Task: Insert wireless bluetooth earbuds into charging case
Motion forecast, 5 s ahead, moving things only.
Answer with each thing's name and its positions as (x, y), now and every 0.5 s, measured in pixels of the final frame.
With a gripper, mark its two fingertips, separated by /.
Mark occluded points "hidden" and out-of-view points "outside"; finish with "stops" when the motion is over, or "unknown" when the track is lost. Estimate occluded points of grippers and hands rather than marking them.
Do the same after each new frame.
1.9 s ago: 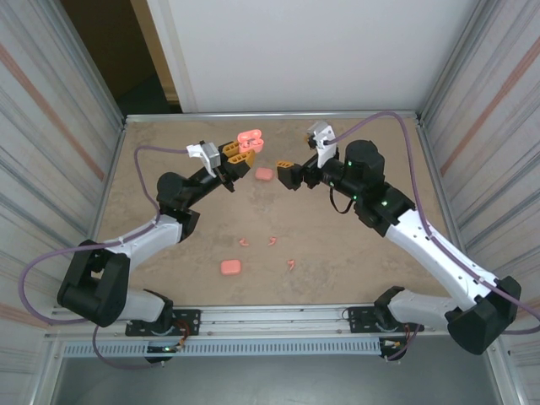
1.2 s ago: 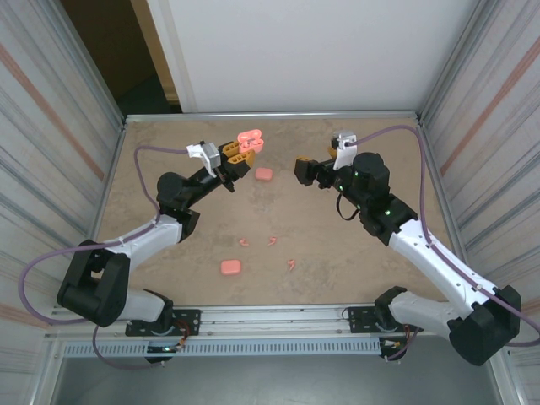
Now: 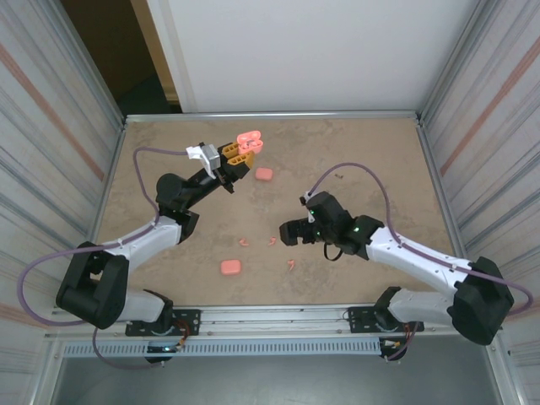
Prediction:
robot's right gripper: (283, 229)/(311, 223) (283, 261)/(307, 254) (283, 266)/(306, 258) (286, 267)/(308, 259) (290, 267)/(309, 260) (293, 266)/(310, 259) (289, 256)/(306, 250) (284, 260)/(298, 254) (284, 262)/(295, 256) stops

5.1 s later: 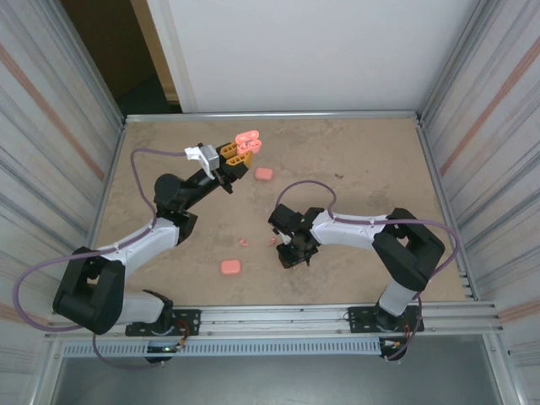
pink earbud: hidden hidden hidden hidden hidden (262, 135) (256, 137) (255, 139) stops
robot's right gripper: (285, 262)/(292, 259) (286, 252)/(292, 249) (285, 218)/(291, 215) (280, 171)/(287, 168) (275, 143)/(282, 140) (261, 130)/(267, 126) (258, 131)/(264, 128) (257, 133)/(263, 129) (257, 133)/(263, 130) (256, 136)/(262, 132) (253, 140)/(263, 133)

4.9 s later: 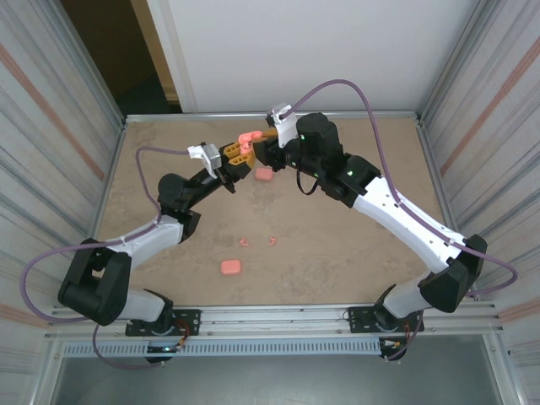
pink charging case: (251, 143) (251, 143) (250, 143) (260, 140) (264, 140) (268, 140) (273, 141) (281, 146) (289, 151) (296, 157) (299, 166)
pink earbud: (252, 142) hidden (255, 144) (266, 142) hidden hidden hidden hidden hidden hidden hidden
robot's left gripper: (250, 145)/(254, 151) (250, 145)/(253, 150) (249, 144)/(253, 150) (258, 141)/(261, 147) (267, 140)/(270, 146) (269, 139)/(271, 145) (269, 139)/(271, 145) (272, 139)/(274, 144) (283, 131)/(287, 133) (296, 159)/(300, 160) (298, 167)/(302, 167)
robot's right gripper: (253, 139)/(263, 134) (249, 141)/(266, 131) (262, 133)/(282, 122) (288, 142)/(304, 131) (275, 145)/(286, 131) (268, 143)/(277, 128) (276, 149)/(284, 129) (294, 154)/(311, 137) (321, 152)/(349, 148) (332, 153)/(363, 151) (334, 153)/(364, 152)

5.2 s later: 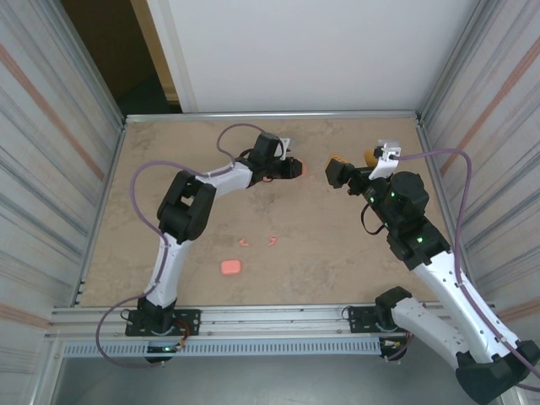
robot's left gripper: (299, 168)/(303, 168) (298, 173)/(302, 173) (294, 174)/(302, 174) (289, 169)/(299, 169) (265, 142)/(278, 143) (226, 142)/(247, 142) (207, 146)/(229, 143) (197, 148)/(218, 143) (194, 150)/(215, 144) stops
robot's right gripper: (333, 153)/(364, 152) (333, 154)/(364, 153) (333, 155)/(363, 153) (332, 155)/(363, 154) (324, 163)/(353, 156) (293, 213)/(313, 189) (270, 251)/(277, 219) (248, 270)/(249, 239) (235, 277)/(234, 246) (234, 276)/(233, 252) (233, 271)/(233, 259)

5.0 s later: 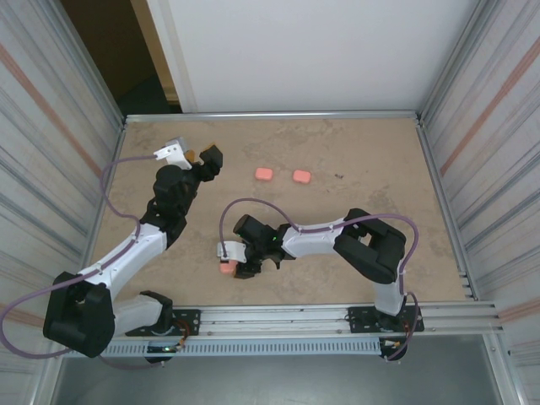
pink charging case: (229, 266) (248, 225) (270, 186) (289, 161) (293, 150) (294, 141) (294, 139) (294, 138) (290, 140) (278, 144) (273, 145)
robot's left gripper: (193, 150)/(213, 144) (198, 146)/(218, 142) (213, 135)/(232, 136) (247, 131)/(259, 137) (274, 135)/(282, 145) (286, 141)/(292, 149) (295, 144)/(298, 150) (295, 145)/(297, 148) (292, 143)/(294, 146) (278, 146)/(280, 150) (273, 144)/(275, 151)
robot's right gripper: (233, 271)/(233, 259) (241, 241)/(243, 228) (276, 191)/(281, 177) (294, 169)/(301, 156) (296, 156)/(304, 143) (296, 149)/(305, 135) (296, 149)/(304, 135) (295, 148)/(303, 135) (291, 158)/(308, 132) (294, 169)/(316, 138) (292, 165)/(308, 139)

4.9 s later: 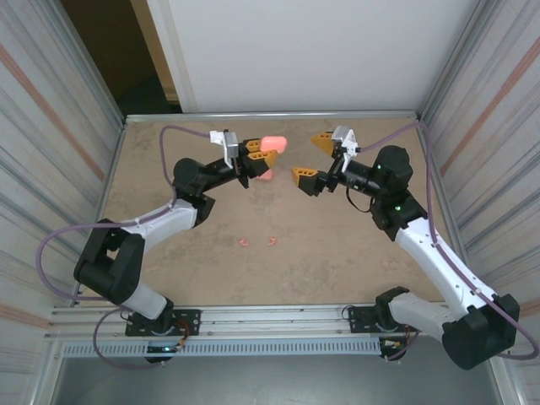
pink charging case: (273, 145) (272, 146) (272, 146) (271, 146) (270, 147) (264, 145) (236, 138) (214, 138) (204, 138) stops
robot's left gripper: (274, 144)/(276, 150) (272, 145)/(274, 151) (272, 145)/(274, 152) (272, 147)/(274, 153) (273, 150)/(274, 157) (270, 147)/(272, 153) (236, 140)/(240, 144) (214, 142)/(219, 145) (206, 142)/(211, 145) stops
robot's right gripper: (293, 166)/(311, 139) (283, 158)/(297, 134) (278, 150)/(292, 127) (277, 145)/(291, 124) (279, 135)/(294, 115) (285, 136)/(300, 115) (291, 152)/(308, 138) (269, 196)/(283, 188) (245, 242)/(258, 233) (237, 243)/(251, 234) (235, 250)/(249, 240)

